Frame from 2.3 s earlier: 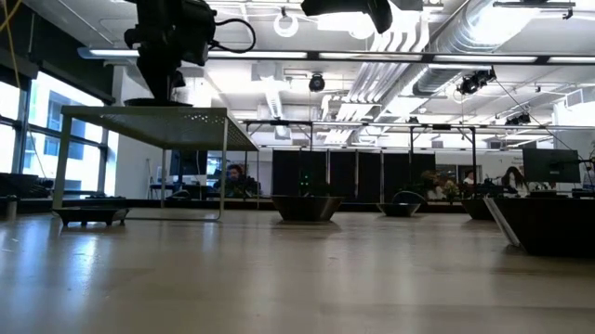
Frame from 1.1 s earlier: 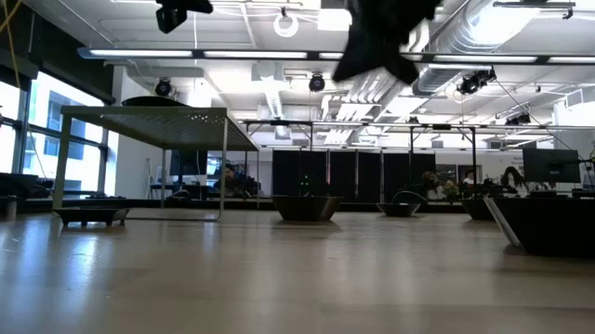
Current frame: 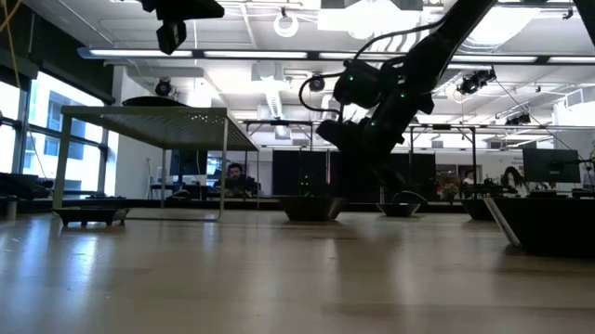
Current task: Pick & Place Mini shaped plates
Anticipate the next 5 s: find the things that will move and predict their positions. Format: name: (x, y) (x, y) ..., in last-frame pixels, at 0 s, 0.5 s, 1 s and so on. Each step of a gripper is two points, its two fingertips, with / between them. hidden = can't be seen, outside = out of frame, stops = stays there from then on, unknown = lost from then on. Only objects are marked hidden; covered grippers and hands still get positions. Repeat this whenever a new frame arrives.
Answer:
dark angular bowl: (311, 209) (310, 184) (309, 78) (301, 32) (300, 32) (300, 22) (262, 38) (230, 68) (208, 98) (202, 109) hidden
robot's left gripper: (222, 14)/(222, 14) (217, 45)/(218, 42) (248, 44)/(255, 35) (270, 30)/(277, 22) (280, 29)/(284, 23) (279, 17)/(279, 16) (250, 29)/(250, 29) (201, 68)/(201, 68) (199, 96)/(199, 96) (189, 107)/(189, 107) (191, 115)/(191, 115)
robot's right gripper: (332, 203)/(334, 204) (330, 166)/(331, 166) (333, 73)/(333, 73) (328, 28)/(328, 29) (325, 28)/(326, 28) (324, 26)/(326, 27) (315, 17)/(326, 25) (311, 14)/(321, 23) stops

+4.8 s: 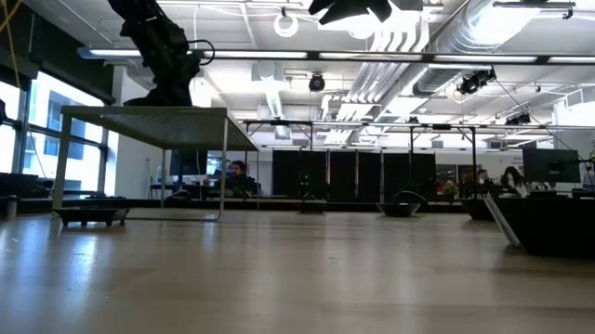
robot's left gripper: (192, 111)/(192, 111) (188, 119)/(190, 117) (191, 97)/(194, 94) (220, 45)/(220, 44) (219, 60)/(219, 60) (230, 51)/(230, 51) stops
robot's right gripper: (310, 13)/(320, 22) (310, 12)/(319, 21) (309, 10)/(317, 20) (300, 51)/(301, 52) (412, 86)/(412, 86) (534, 117)/(531, 131) outside outside outside outside outside

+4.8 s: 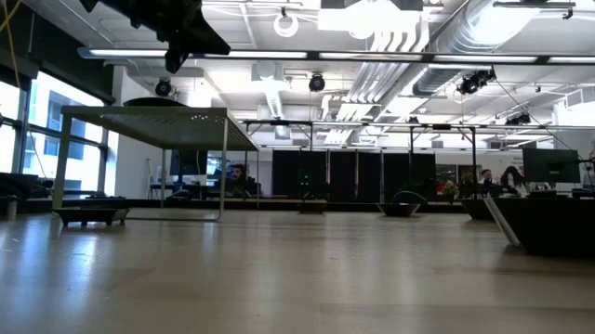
small dark footed dish: hidden hidden hidden hidden hidden hidden (382, 44) (332, 48) (291, 49) (284, 37) (283, 32)
robot's left gripper: (229, 51)/(229, 51) (229, 51)/(229, 51) (229, 52)/(229, 52) (229, 52)/(229, 52) (229, 52)/(229, 52) (230, 41)/(230, 41) (230, 32)/(230, 32) (251, 24)/(254, 14) (263, 35)/(267, 26) (268, 32)/(271, 26) (266, 26)/(266, 26)
robot's right gripper: outside outside outside outside outside (552, 43)/(551, 45) (355, 59)/(356, 60) (307, 59)/(308, 60) (301, 51)/(301, 51) (291, 39)/(292, 40) (289, 36)/(293, 41)

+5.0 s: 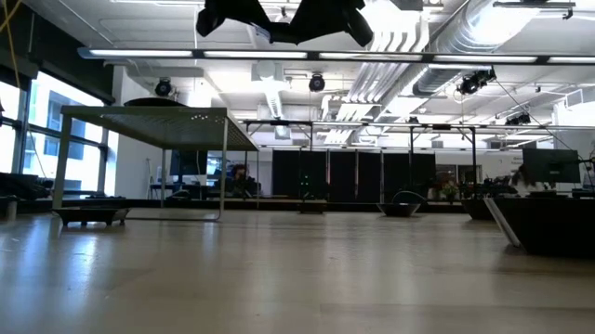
small dark footed dish: (283, 32) (232, 57) (187, 86) (189, 102) (189, 109) (193, 106) (185, 106) hidden hidden hidden hidden
robot's left gripper: (266, 26)/(266, 26) (219, 36)/(219, 36) (178, 79)/(178, 79) (184, 97)/(184, 97) (186, 104)/(187, 104) (186, 92)/(186, 92) (167, 94)/(167, 94) (170, 106)/(170, 106) (177, 109)/(178, 109) (180, 115)/(185, 111) (183, 88)/(187, 83)
robot's right gripper: (289, 36)/(293, 41) (290, 23)/(298, 34) (288, 20)/(296, 32) (288, 20)/(296, 31) (288, 20)/(296, 31) (288, 20)/(296, 31) (283, 13)/(291, 25) (281, 9)/(289, 21) (280, 8)/(288, 20) (280, 7)/(288, 19) (286, 10)/(291, 20)

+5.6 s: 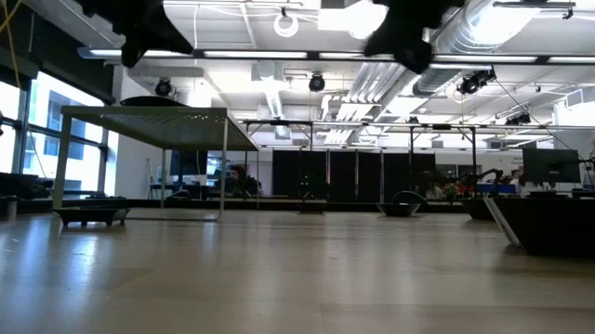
dark shallow curved bowl: (398, 210) (398, 210) (398, 210) (398, 210) (398, 210) (395, 174) (384, 140) (345, 146) (261, 212) (244, 219) (242, 220)
robot's left gripper: (192, 51)/(192, 51) (185, 29)/(185, 29) (195, 24)/(195, 23) (196, 20)/(196, 20) (196, 20)/(196, 20) (196, 21)/(195, 21) (196, 22)/(195, 21) (195, 21)/(195, 21) (195, 20)/(195, 20) (192, 14)/(192, 14) (194, 50)/(194, 50)
robot's right gripper: (364, 57)/(364, 58) (462, 138)/(463, 139) (436, 151)/(443, 155) (424, 191)/(433, 195) (409, 209)/(421, 215) (409, 197)/(410, 198) (396, 121)/(397, 122) (352, 144)/(353, 144) (269, 197)/(269, 197) (254, 189)/(257, 193) (333, 90)/(333, 91)

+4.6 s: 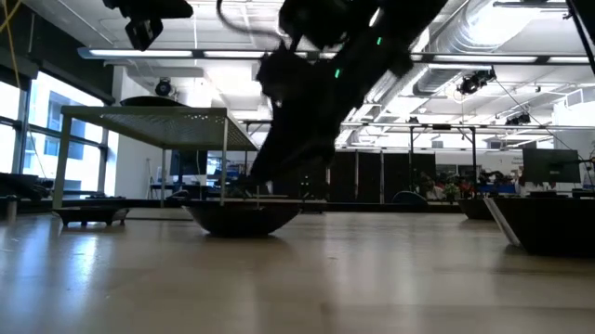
dark shallow curved bowl: (242, 220) (242, 220) (242, 220) (242, 220) (242, 220) (248, 204) (255, 75) (208, 48) (174, 74) (163, 93) (163, 103)
robot's left gripper: (191, 15)/(191, 15) (193, 54)/(193, 54) (190, 127)/(190, 127) (202, 184)/(211, 178) (208, 207)/(214, 204) (222, 203)/(223, 203) (230, 79)/(230, 79) (189, 49)/(189, 49) (156, 73)/(156, 73) (144, 96)/(144, 96) (141, 99)/(145, 94)
robot's right gripper: (254, 174)/(258, 179) (348, 82)/(348, 83) (413, 60)/(413, 60) (422, 56)/(422, 57) (421, 54)/(421, 54) (421, 54)/(421, 54) (420, 54)/(420, 55) (410, 47)/(410, 47) (396, 52)/(396, 52) (391, 60)/(391, 60) (391, 60)/(391, 60)

